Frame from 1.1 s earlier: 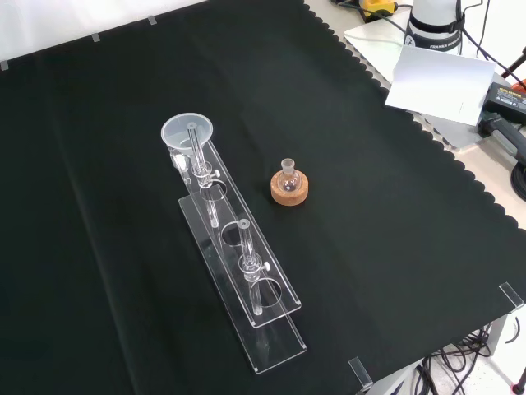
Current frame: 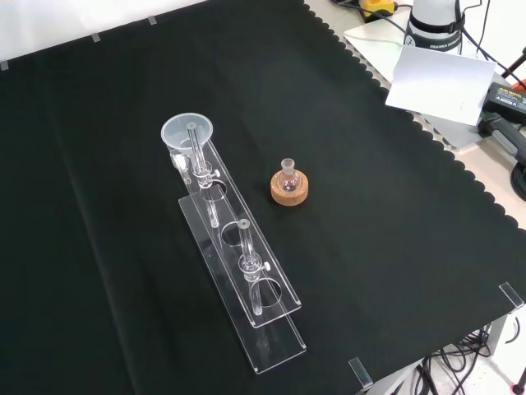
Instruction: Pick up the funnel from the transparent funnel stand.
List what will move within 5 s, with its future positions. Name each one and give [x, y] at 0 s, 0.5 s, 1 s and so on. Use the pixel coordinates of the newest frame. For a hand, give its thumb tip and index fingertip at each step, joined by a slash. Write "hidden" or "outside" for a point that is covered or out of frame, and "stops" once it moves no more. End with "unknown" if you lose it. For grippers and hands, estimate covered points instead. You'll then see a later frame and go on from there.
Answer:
five-fingered robot hand: outside outside outside [210, 54]/[150, 43] [218, 87]/[148, 81] [224, 116]/[146, 114] [228, 125]/[148, 128] [228, 132]/[147, 138] [228, 135]/[149, 145] [228, 140]/[152, 151] [225, 144]/[158, 154]

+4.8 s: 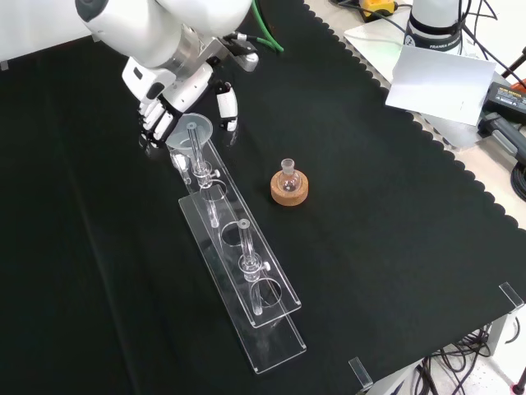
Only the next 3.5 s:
translucent plastic funnel: [187, 140] [189, 142] [188, 141] [187, 140] [186, 140] [186, 140] [190, 133] [189, 110]
five-fingered robot hand: [229, 144]/[155, 157] [219, 143]/[163, 150] [221, 138]/[157, 144] [223, 133]/[151, 139] [227, 131]/[148, 138] [226, 138]/[151, 147] [225, 137]/[159, 140] [224, 119]/[156, 117]

